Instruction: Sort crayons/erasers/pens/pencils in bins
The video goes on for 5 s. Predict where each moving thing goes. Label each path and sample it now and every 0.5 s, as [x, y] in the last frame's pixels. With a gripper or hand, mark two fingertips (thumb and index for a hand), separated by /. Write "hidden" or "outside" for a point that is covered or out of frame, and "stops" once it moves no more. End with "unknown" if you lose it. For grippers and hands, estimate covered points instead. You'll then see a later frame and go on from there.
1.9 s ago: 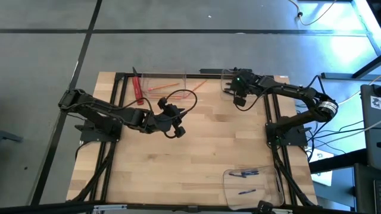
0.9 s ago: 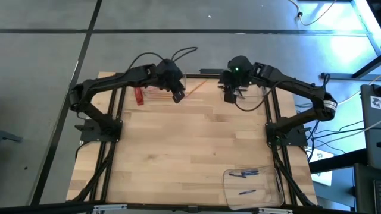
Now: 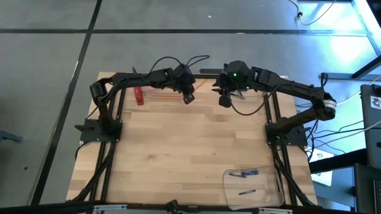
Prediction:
robot's left gripper: [193, 90]/[194, 92] [193, 85]/[194, 87] [192, 73]/[193, 76] [194, 85]/[195, 88] [194, 87]/[195, 89] [194, 89]/[195, 91] [197, 91]/[198, 94] [193, 87]/[196, 92] [192, 86]/[193, 91] [189, 91]/[190, 96] [190, 93]/[191, 98]

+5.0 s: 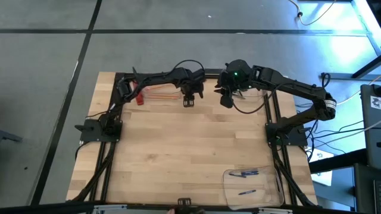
human hand: [170, 213]/[173, 209] [165, 212]/[172, 205] [163, 212]/[170, 203] [163, 212]/[169, 203] [163, 212]/[170, 202] [168, 212]/[175, 204] [168, 212]/[173, 204] [167, 212]/[171, 204] [165, 212]/[168, 201] stops

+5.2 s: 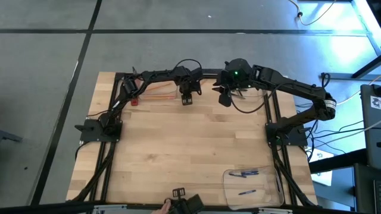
orange pencil: [195, 89] [198, 93] [198, 93] [198, 91] [200, 83] [190, 72] [173, 62] [165, 65] [162, 74] [159, 83] [158, 87]
human hand: [163, 212]/[168, 200] [164, 212]/[168, 205] [163, 213]/[166, 209] outside outside outside outside outside outside outside outside
robot's left gripper: [187, 94]/[187, 98] [187, 96]/[188, 97] [185, 97]/[185, 98] [187, 93]/[187, 93] [187, 91]/[187, 91] [177, 77]/[177, 77] [158, 71]/[158, 71] [150, 75]/[150, 75] [142, 86]/[142, 86] [147, 91]/[147, 91] [149, 90]/[149, 90]

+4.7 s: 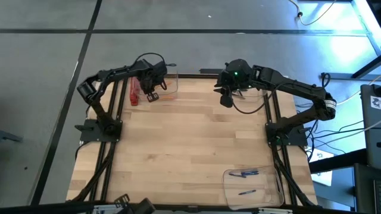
robot's left gripper: [147, 92]/[147, 92] [148, 90]/[149, 91] [147, 90]/[148, 92] [148, 88]/[148, 88] [139, 88]/[139, 88] [138, 91]/[138, 91] [136, 92]/[136, 92] [145, 98]/[145, 98] [150, 107]/[150, 107] stops
robot's right gripper: [214, 91]/[215, 87] [214, 91]/[215, 87] [212, 89]/[213, 85] [216, 86]/[216, 85] [237, 96]/[237, 95] [257, 104]/[257, 104] [265, 109]/[265, 109] [255, 108]/[255, 108] [241, 113]/[241, 113] stops

